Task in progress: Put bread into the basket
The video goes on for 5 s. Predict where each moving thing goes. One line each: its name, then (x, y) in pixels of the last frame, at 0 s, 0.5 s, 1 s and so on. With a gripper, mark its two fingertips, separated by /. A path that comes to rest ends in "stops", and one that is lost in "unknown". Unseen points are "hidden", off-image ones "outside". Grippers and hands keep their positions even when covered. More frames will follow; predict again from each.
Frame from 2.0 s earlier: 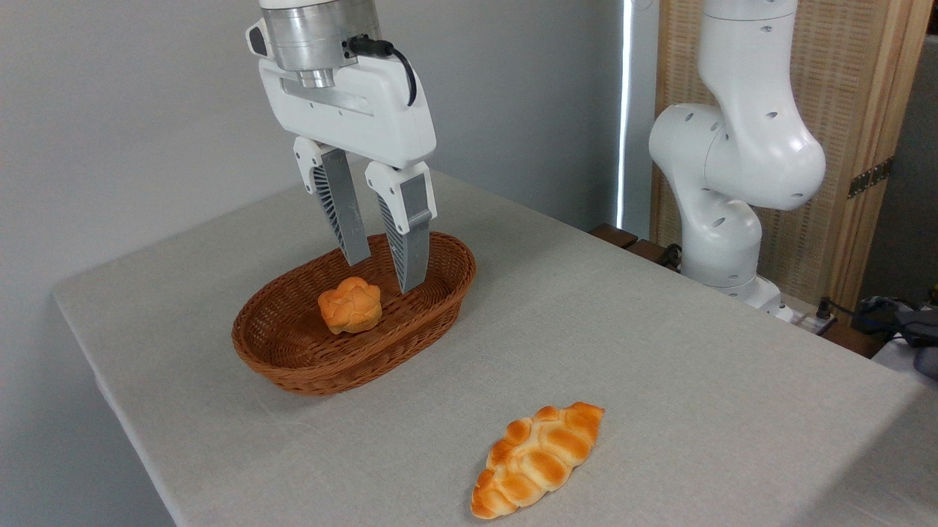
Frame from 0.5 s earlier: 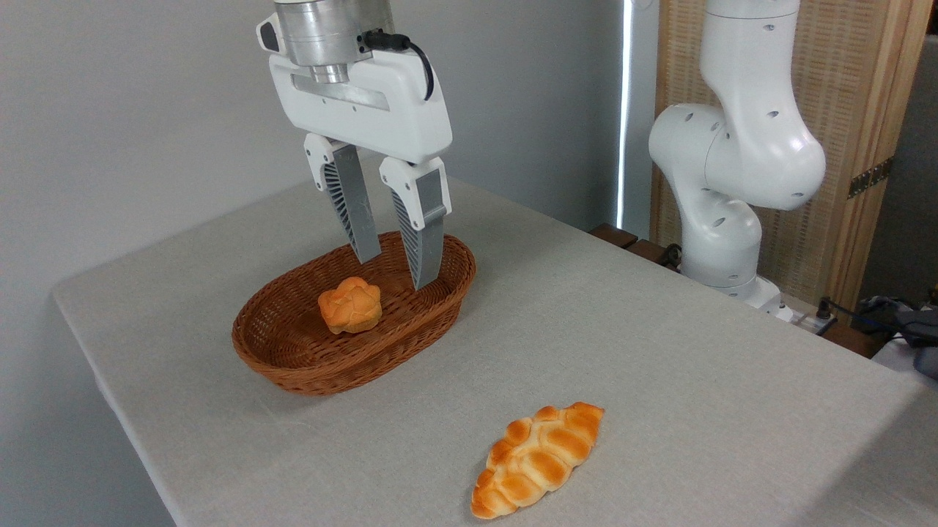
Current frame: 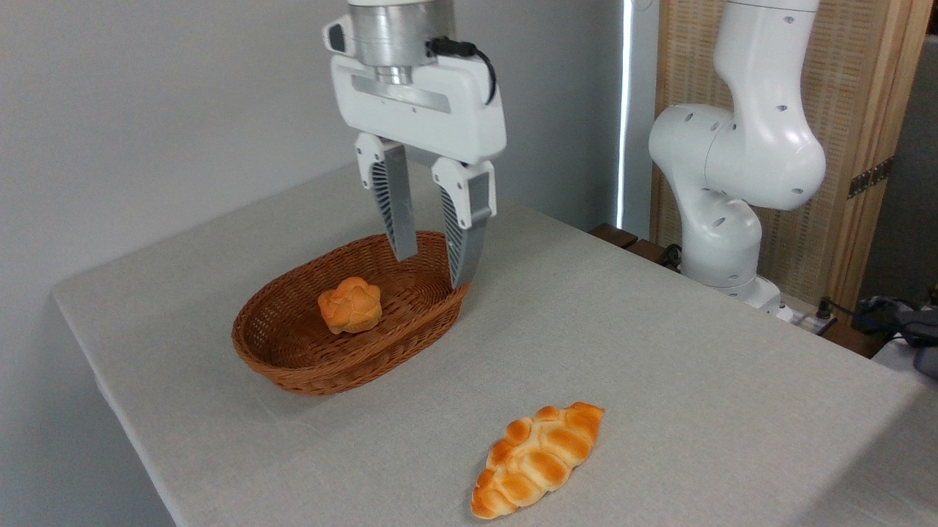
long braided bread loaf: (536, 460) (536, 460) (536, 460) (536, 460) (536, 460) (536, 462) (525, 460) (520, 460) (520, 468) (513, 476) (514, 477)
robot gripper: (406, 259)/(459, 288) (494, 325)/(558, 359) (532, 353)/(591, 392) (541, 378)/(599, 419) (549, 404)/(608, 445) (554, 420)/(611, 464) (530, 426)/(583, 472) (517, 430)/(569, 479) (513, 441)/(569, 490) (504, 445)/(555, 501) (503, 448)/(550, 501)

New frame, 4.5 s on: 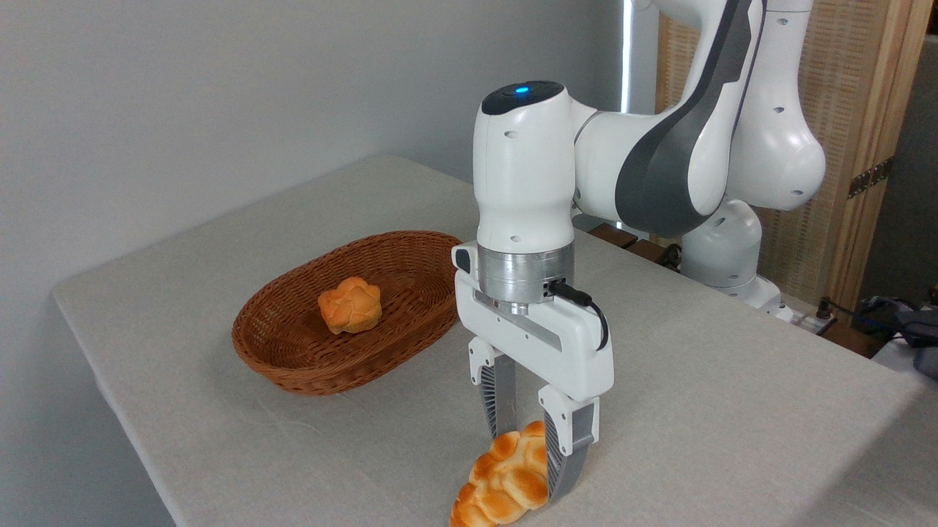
long braided bread loaf: (513, 476) (514, 477) (516, 477) (510, 474) (466, 434) (392, 336) (354, 261) (352, 259) (364, 276) (395, 298) (414, 304)
robot gripper: (504, 445)/(555, 501) (503, 448)/(550, 501) (501, 451)/(545, 501) (497, 449)/(531, 490) (455, 411)/(490, 445) (384, 316)/(417, 343) (347, 245)/(379, 269) (343, 245)/(377, 268) (334, 248)/(377, 274) (308, 240)/(360, 273) (314, 231)/(363, 266)

